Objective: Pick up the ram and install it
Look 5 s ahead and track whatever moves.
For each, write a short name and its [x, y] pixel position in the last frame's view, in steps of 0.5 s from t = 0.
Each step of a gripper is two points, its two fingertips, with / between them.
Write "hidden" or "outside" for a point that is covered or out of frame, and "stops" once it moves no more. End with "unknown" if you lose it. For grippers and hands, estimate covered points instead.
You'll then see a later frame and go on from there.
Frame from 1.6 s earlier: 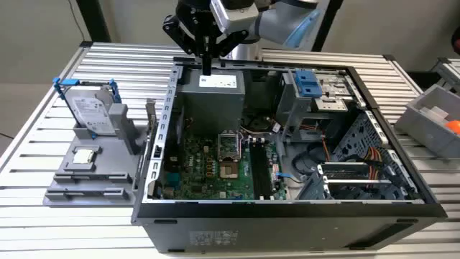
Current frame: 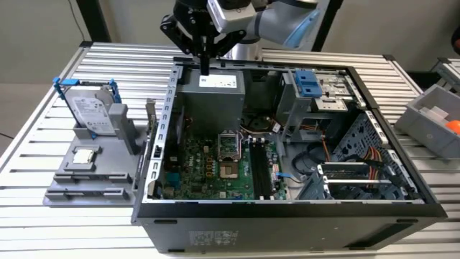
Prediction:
gripper: [206, 73]/[206, 73] [203, 73]/[203, 73] [202, 73]/[202, 73] [200, 72]/[200, 72] [198, 72]/[198, 72] [196, 72]/[196, 72] [194, 72]/[194, 72] [191, 72]/[191, 72] [188, 72]/[188, 72] [185, 72]/[185, 72] [183, 72]/[183, 72]

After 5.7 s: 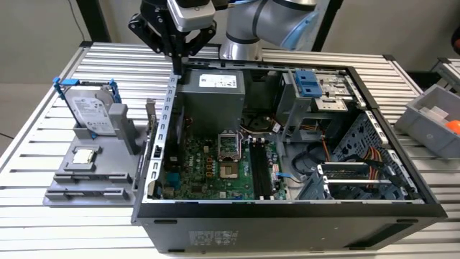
gripper: [180, 72]/[180, 72] [178, 72]/[178, 72] [175, 72]/[175, 72] [173, 72]/[173, 72] [171, 72]/[171, 72] [169, 72]/[169, 72] [167, 71]/[167, 71] [165, 71]/[165, 71] [163, 71]/[163, 71] [161, 71]/[161, 71] [159, 71]/[159, 71]

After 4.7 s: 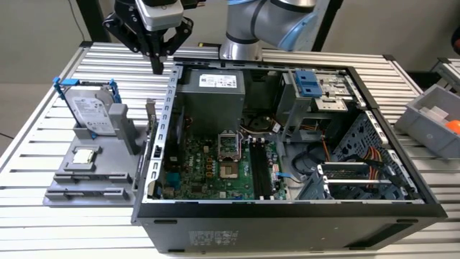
gripper: [160, 71]/[160, 71] [158, 71]/[158, 71] [156, 71]/[156, 71] [154, 71]/[154, 71] [152, 71]/[152, 71] [150, 71]/[150, 71] [148, 71]/[148, 71] [146, 71]/[146, 71] [144, 71]/[144, 71] stops

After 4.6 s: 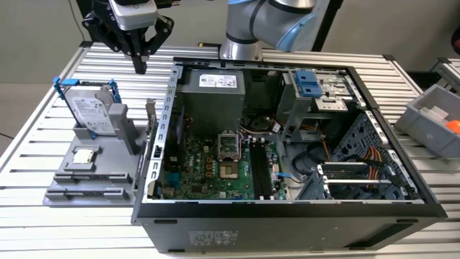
gripper: [143, 71]/[143, 71] [142, 71]/[142, 71] [142, 71]/[142, 71] [139, 71]/[139, 71] [137, 71]/[137, 71] [133, 70]/[133, 70] [131, 70]/[131, 70] [128, 70]/[128, 70] [125, 70]/[125, 70] [123, 70]/[123, 70] [121, 70]/[121, 70]

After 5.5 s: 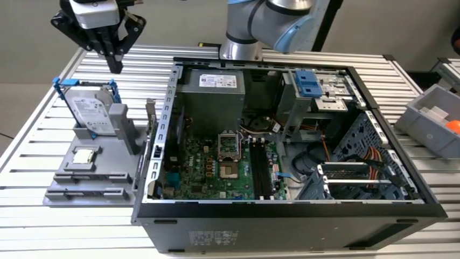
gripper: [118, 70]/[118, 70] [115, 70]/[115, 70] [112, 70]/[112, 70] [108, 70]/[108, 70] [104, 70]/[104, 70] [102, 69]/[102, 69] [100, 69]/[100, 69] [98, 69]/[98, 69] [96, 69]/[96, 69] [93, 69]/[93, 69] [91, 69]/[91, 69]

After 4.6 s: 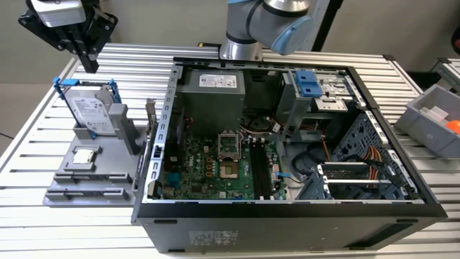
gripper: [93, 69]/[93, 69] [91, 69]/[91, 69] [89, 69]/[89, 69] [87, 69]/[87, 69] [85, 69]/[85, 69] [84, 69]/[84, 69] [82, 69]/[82, 69] [79, 69]/[79, 69] stops

